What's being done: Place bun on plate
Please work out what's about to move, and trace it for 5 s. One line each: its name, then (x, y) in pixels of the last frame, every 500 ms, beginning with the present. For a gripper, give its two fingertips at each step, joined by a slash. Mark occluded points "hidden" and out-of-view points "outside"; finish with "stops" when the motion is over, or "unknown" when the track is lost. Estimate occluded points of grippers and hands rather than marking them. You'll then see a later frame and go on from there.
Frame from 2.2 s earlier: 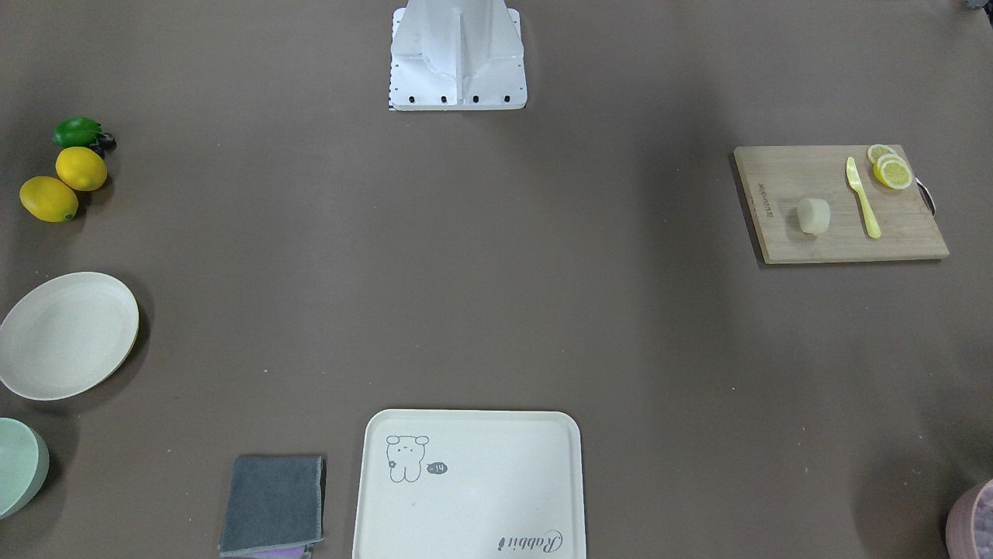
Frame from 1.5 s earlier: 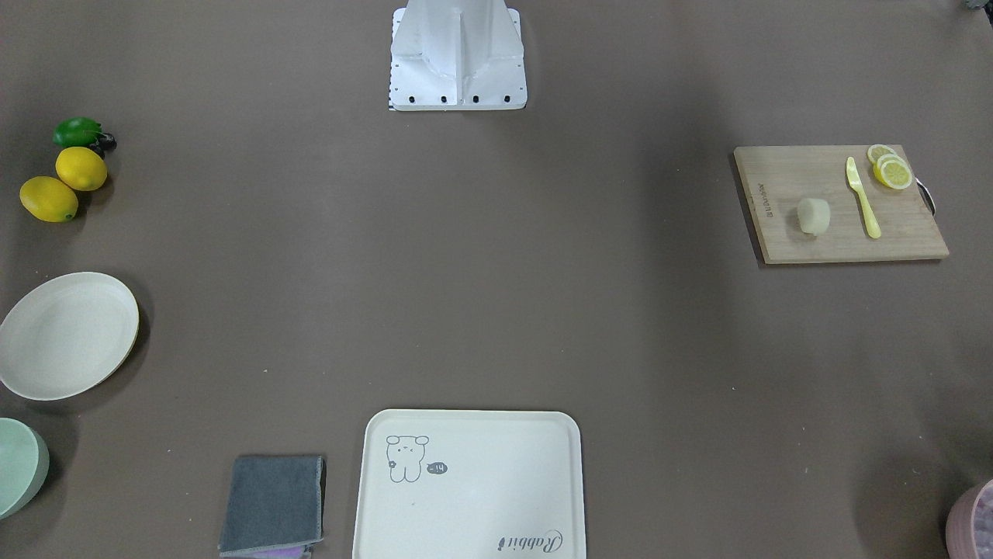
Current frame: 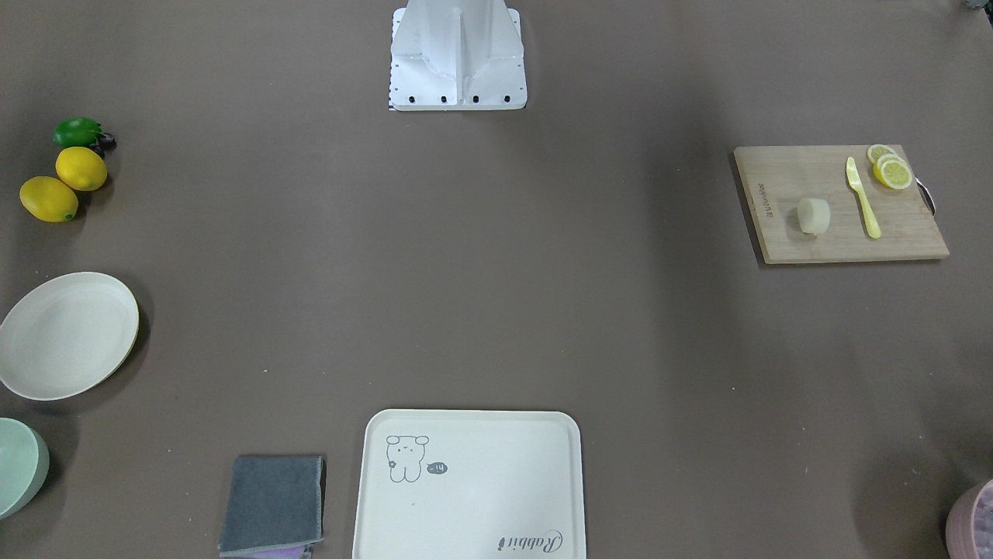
round cream plate: (67, 335) (67, 335) (67, 335) (67, 335) (67, 335) (67, 335) (74, 331) (98, 317) (121, 303) (221, 286) (354, 266)
robot's left gripper: outside outside outside outside outside outside outside outside outside outside outside/(971, 185)
robot's right gripper: outside outside outside outside (28, 315)/outside (48, 312)/outside (45, 313)/(8, 315) (33, 318)/(29, 318) (43, 304)/(41, 304) (157, 279)/(155, 279) (300, 260)/(298, 260)

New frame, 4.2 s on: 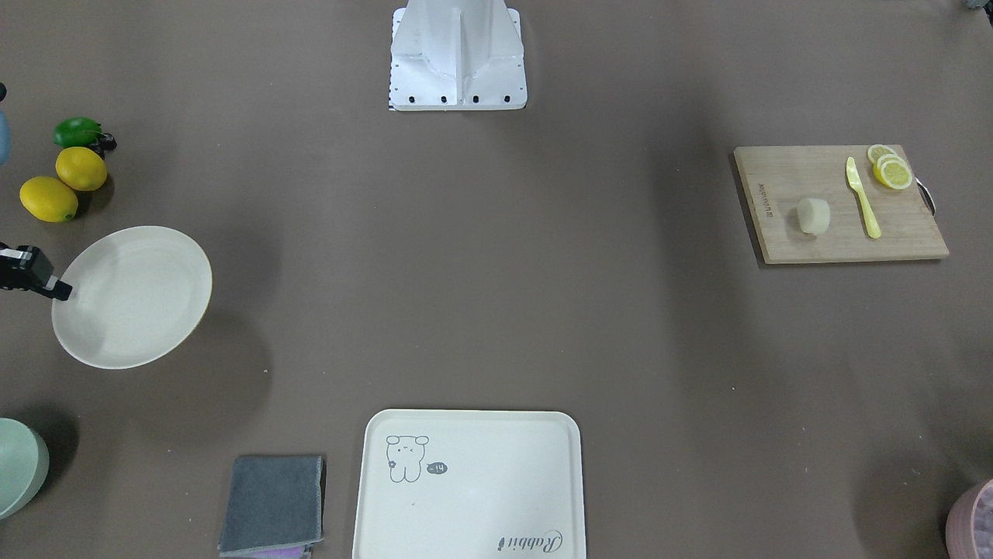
round cream plate: (132, 297) (290, 278) (399, 256) (447, 241) (459, 235) stops
robot's left gripper: outside outside outside/(953, 196) (952, 221)/(893, 212) (918, 224)/(860, 215) (895, 224)/(839, 214) (871, 218)/(817, 207) (869, 212)/(815, 202) (858, 205)/(807, 194) (842, 207)/(793, 196) (835, 210)/(796, 201)
robot's right gripper: (72, 294)/(69, 294) (225, 272)/(223, 272) (344, 249)/(342, 249) (399, 232)/(397, 233) (407, 227)/(404, 227) (410, 223)/(408, 223) (412, 220)/(410, 220) (425, 219)/(399, 219) (423, 219)/(375, 219) (394, 231)/(344, 230) (368, 241)/(317, 239)

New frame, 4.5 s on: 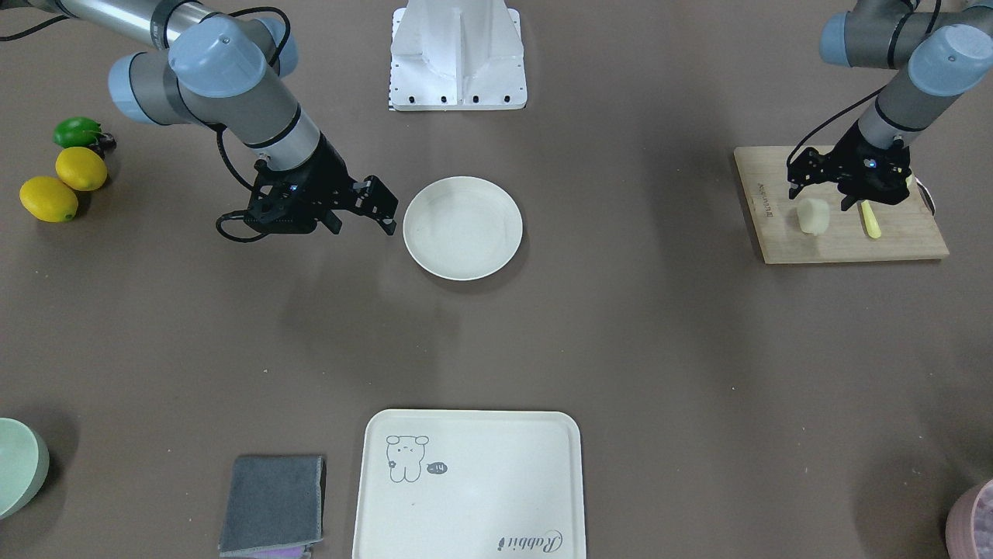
pale steamed bun: (813, 216) (813, 217) (813, 218) (812, 221) (795, 235) (760, 259) (698, 268) (577, 234) (495, 193) (472, 199) (473, 205)
robot's left gripper: (842, 207)/(793, 196) (835, 210)/(796, 201) (826, 212)/(801, 206) (820, 213)/(803, 209) (822, 220)/(807, 217) (803, 251)/(787, 248) (703, 260)/(686, 257) (582, 227)/(565, 226) (500, 185)/(485, 184) (478, 192)/(463, 191) (481, 204)/(465, 204)
robot's right gripper: (394, 231)/(345, 229) (369, 240)/(318, 239) (291, 257)/(238, 260) (193, 265)/(136, 271) (44, 255)/outside outside outside outside outside outside outside

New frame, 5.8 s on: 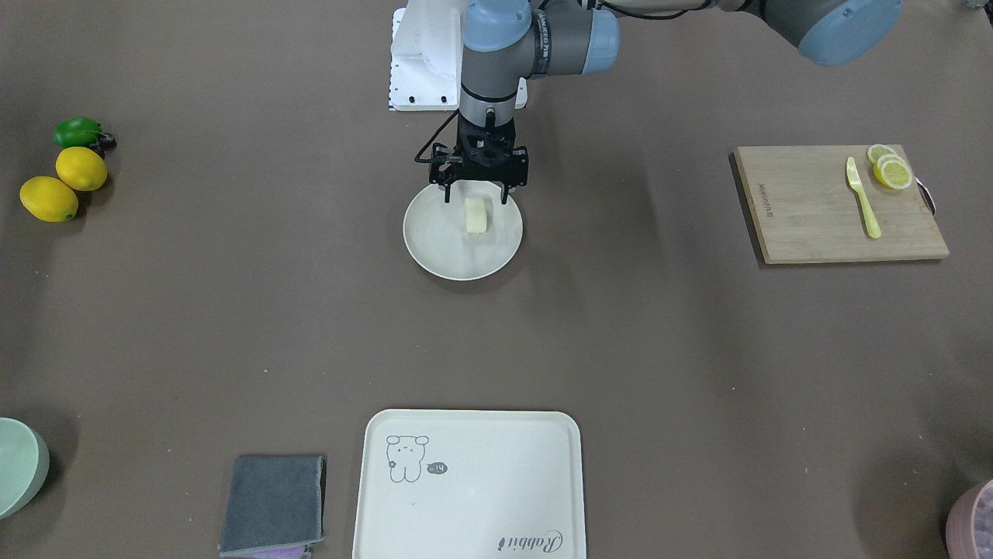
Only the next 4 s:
robot's left gripper: (501, 203)/(450, 201) (585, 212)/(525, 208) (764, 254)/(696, 255) (924, 267)/(848, 271) outside outside stops

